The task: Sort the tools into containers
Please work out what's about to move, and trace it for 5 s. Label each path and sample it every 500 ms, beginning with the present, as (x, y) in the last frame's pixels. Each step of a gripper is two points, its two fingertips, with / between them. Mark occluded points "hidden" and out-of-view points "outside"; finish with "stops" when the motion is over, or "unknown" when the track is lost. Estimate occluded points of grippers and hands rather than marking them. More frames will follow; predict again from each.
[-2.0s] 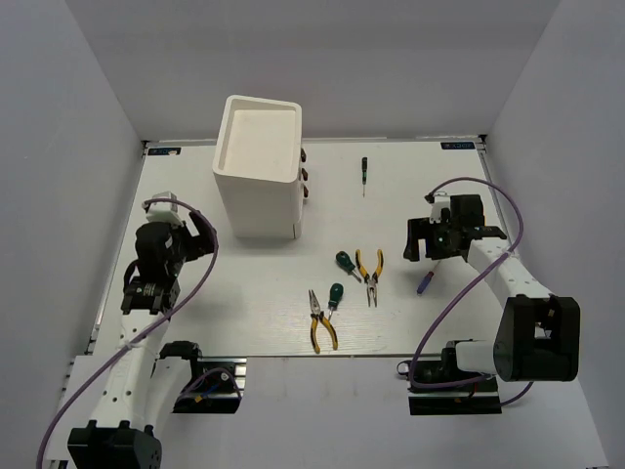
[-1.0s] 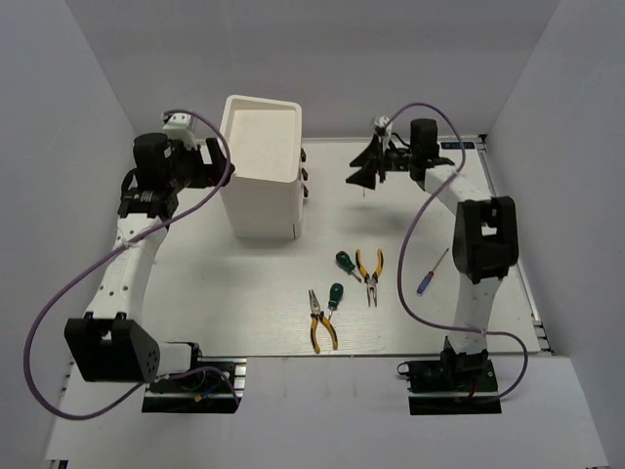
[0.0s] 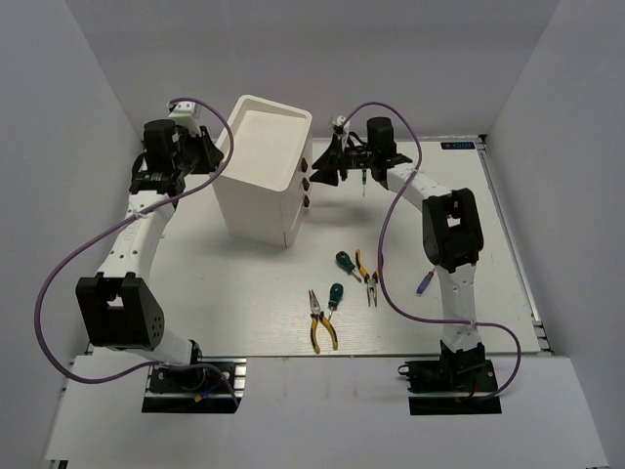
yellow-black pliers A: (370, 275) (370, 275) (370, 275) (370, 275) (370, 275) (370, 275) (370, 275) (370, 275) (371, 270) (377, 236) (342, 151)
robot's left gripper: (218, 155)/(223, 154) (219, 154)/(224, 154) (220, 154)/(225, 154) (217, 160)/(222, 159) (214, 163)/(219, 161) (205, 170)/(226, 161) (200, 133)/(200, 133) (248, 235)/(269, 237) (267, 267)/(289, 269) (294, 290)/(307, 293) (299, 312)/(314, 319)
robot's right gripper: (308, 178)/(311, 168) (302, 174)/(305, 162) (303, 165)/(303, 165) (316, 161)/(316, 161) (326, 158)/(326, 158) (326, 169)/(341, 150) (367, 173)/(367, 173) (382, 260)/(394, 255) (371, 269)/(384, 266) (384, 253)/(385, 253) (344, 92)/(345, 92)

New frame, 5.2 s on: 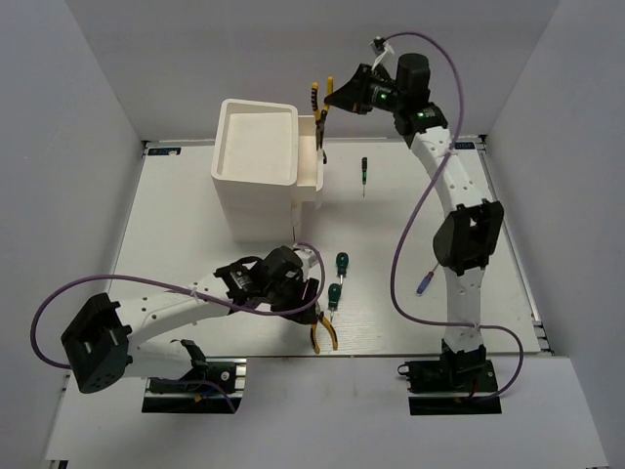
yellow-black pliers A: (321, 110) (307, 139) (312, 154) (303, 163) stops
yellow-black pliers B: (321, 322) (321, 322) (321, 323) (322, 319) (327, 279) (322, 172) (312, 124) (312, 126) (313, 131) stops
stubby green screwdriver B: (334, 299) (334, 299) (335, 299) (348, 297) (381, 288) stops
robot's left gripper: (300, 314)/(316, 321) (296, 322)/(316, 330) (298, 329)/(316, 337) (316, 327)/(316, 327) (322, 279)/(322, 279) (319, 159)/(320, 159) (290, 120)/(290, 120) (311, 134)/(311, 134) (303, 134)/(304, 134) (306, 139)/(306, 139) (305, 141)/(305, 141)
robot's right gripper: (325, 100)/(326, 100) (302, 120)/(312, 124) (331, 111)/(341, 110) (366, 138)/(377, 140) (382, 161)/(394, 161) (388, 191)/(402, 190) (390, 198)/(404, 197) (392, 199)/(406, 199) (387, 164)/(396, 164) (356, 132)/(363, 129) (323, 142)/(329, 137)

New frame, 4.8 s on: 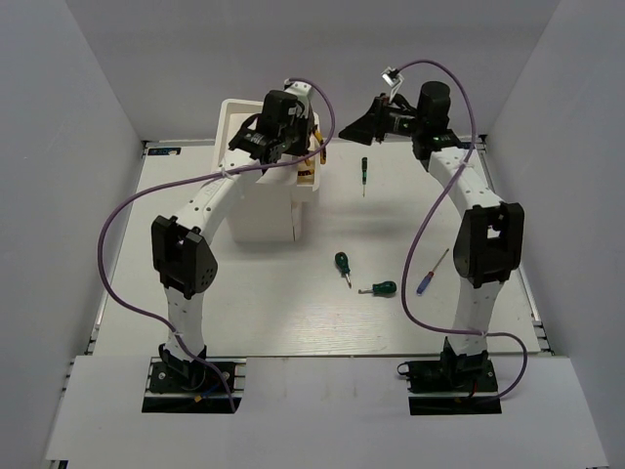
yellow-black pliers B: (313, 135) (313, 135) (314, 135) (311, 131) (311, 131) (311, 127) (311, 124) (310, 139) (308, 151) stops
robot's left gripper: (306, 142)/(306, 142) (305, 140)/(305, 140) (306, 143)/(306, 143) (303, 140)/(303, 140) (304, 140)/(304, 140) (296, 134)/(313, 136) (276, 109)/(302, 111) (248, 117)/(277, 118) (223, 133)/(254, 132) (198, 152)/(205, 148) (203, 155)/(214, 149)
robot's right gripper: (338, 134)/(344, 129) (320, 146)/(327, 141) (320, 144)/(327, 138) (316, 145)/(321, 141) (317, 143)/(317, 142) (314, 136)/(315, 136) (316, 134)/(318, 135) (314, 149)/(316, 150) (304, 145)/(314, 148) (335, 128)/(335, 128) (317, 164)/(317, 164)

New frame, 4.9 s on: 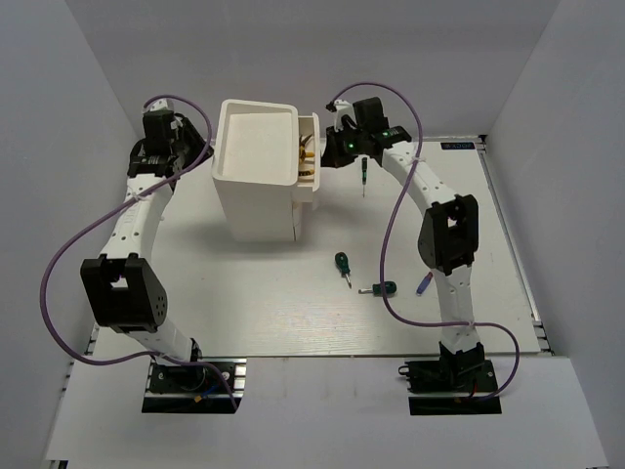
thin black-green screwdriver: (364, 174) (364, 174) (364, 174) (364, 174) (364, 174) (364, 174) (364, 174) (365, 174) (367, 174) (367, 172) (350, 143)
robot's left gripper: (202, 156)/(213, 149) (210, 154)/(220, 148) (186, 174)/(206, 160) (185, 182)/(205, 167) (187, 186)/(207, 171) (183, 184)/(202, 169) (220, 131)/(221, 131) (318, 206)/(336, 214) (330, 235)/(353, 244) (336, 232)/(354, 238) (292, 201)/(315, 203)
robot's right gripper: (320, 164)/(320, 164) (303, 163)/(303, 163) (309, 182)/(319, 170) (308, 188)/(313, 172) (303, 183)/(304, 180) (320, 179)/(320, 179) (332, 193)/(343, 175) (363, 159)/(371, 156) (365, 174)/(375, 171) (367, 175)/(367, 175) (349, 141)/(349, 141)

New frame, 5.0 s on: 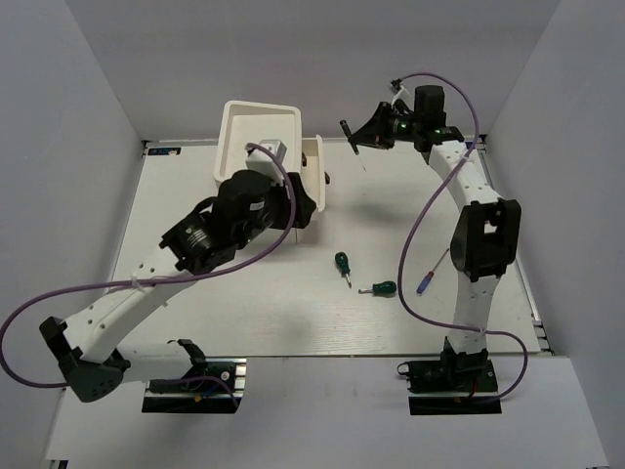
thin black-green screwdriver: (352, 142) (315, 160) (312, 183) (309, 189) stops
blue-handled screwdriver: (431, 275) (431, 275) (431, 275) (431, 275) (431, 275) (427, 267) (395, 208) (364, 149) (329, 141) (316, 147) (311, 176)
robot's left gripper: (292, 201)/(315, 203) (283, 213)/(307, 214) (294, 220)/(320, 222) (322, 229)/(322, 229) (311, 253)/(330, 258) (310, 252)/(329, 257) (305, 253)/(324, 257) (264, 221)/(284, 222) (260, 228)/(280, 227) (256, 228)/(276, 227) (204, 220)/(232, 210)
robot's right gripper: (349, 141)/(349, 141) (314, 159)/(315, 160) (309, 167)/(314, 171) (351, 179)/(351, 179) (422, 251)/(435, 249) (415, 289)/(432, 291) (422, 288)/(423, 288) (367, 179)/(369, 179) (317, 173)/(319, 173) (312, 174)/(314, 174) (303, 184)/(314, 186)

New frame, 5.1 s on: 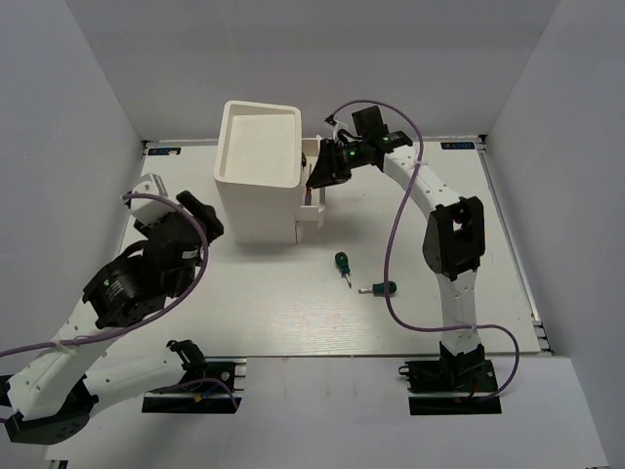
robot's left gripper: (187, 219)/(212, 206) (202, 202)/(215, 196) (167, 123)/(170, 121) (217, 190)/(217, 190) (217, 189)/(221, 186) (200, 192)/(217, 180) (199, 200)/(218, 186) (200, 205)/(219, 190) (202, 190)/(204, 189) (247, 190)/(260, 190) (322, 247)/(337, 251)
robot's right gripper: (307, 185)/(312, 186) (353, 172)/(353, 172) (354, 185)/(354, 185) (319, 182)/(319, 182) (303, 186)/(303, 186) (315, 199)/(322, 189) (305, 208)/(309, 196) (303, 196)/(303, 196) (319, 196)/(319, 196) (342, 206)/(353, 190) (384, 275)/(382, 254)

